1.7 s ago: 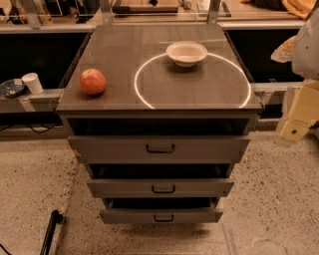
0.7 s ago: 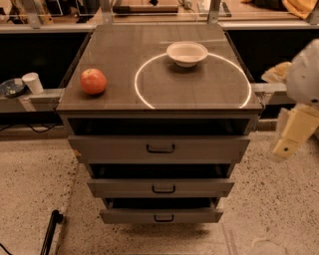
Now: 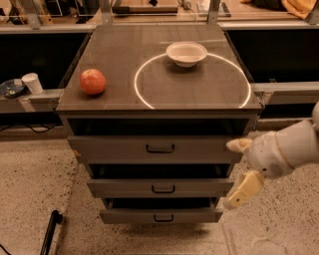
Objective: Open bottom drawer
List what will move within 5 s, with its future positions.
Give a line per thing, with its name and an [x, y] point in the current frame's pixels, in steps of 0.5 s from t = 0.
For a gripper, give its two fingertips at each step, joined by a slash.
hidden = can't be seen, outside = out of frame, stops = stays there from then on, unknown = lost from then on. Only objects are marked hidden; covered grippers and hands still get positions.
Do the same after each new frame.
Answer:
robot gripper: [227, 145]/[226, 206] [224, 150]/[224, 209] [224, 157]/[220, 220] [226, 160]/[217, 227] [230, 159]/[221, 226] [233, 164]/[226, 229] [232, 169]/[231, 233] [229, 172]/[233, 235] [216, 176]/[222, 237] [201, 183]/[210, 240] [194, 193]/[206, 248]

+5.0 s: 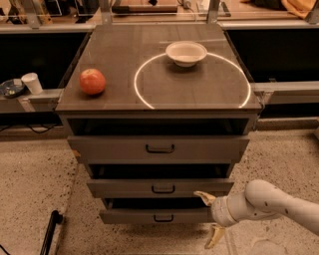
grey drawer with black handle: [161, 210] [161, 210] [161, 210] [161, 210] [161, 210] [161, 210] [161, 210] [161, 211] [161, 212] [161, 213] [161, 217]
robot gripper: [194, 193]/[206, 248] [193, 198]/[204, 253] [194, 201]/[202, 253] [195, 204]/[201, 253] [197, 205]/[201, 253] [199, 205]/[205, 253] [199, 205]/[206, 251] [199, 206]/[205, 248] [200, 208]/[203, 239] [200, 210]/[200, 230] [200, 217]/[200, 233]

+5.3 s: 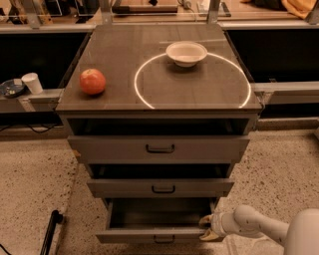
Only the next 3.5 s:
grey drawer with black handle: [161, 222] [161, 222] [161, 223] [161, 224] [161, 225] [161, 228] [161, 231] [161, 231]
robot gripper: [199, 223]/[200, 238] [202, 209]/[205, 246] [203, 211]/[206, 248] [203, 222]/[205, 248] [203, 233]/[205, 248] [205, 234]/[207, 251] [207, 236]/[210, 253] [212, 225]/[215, 253]

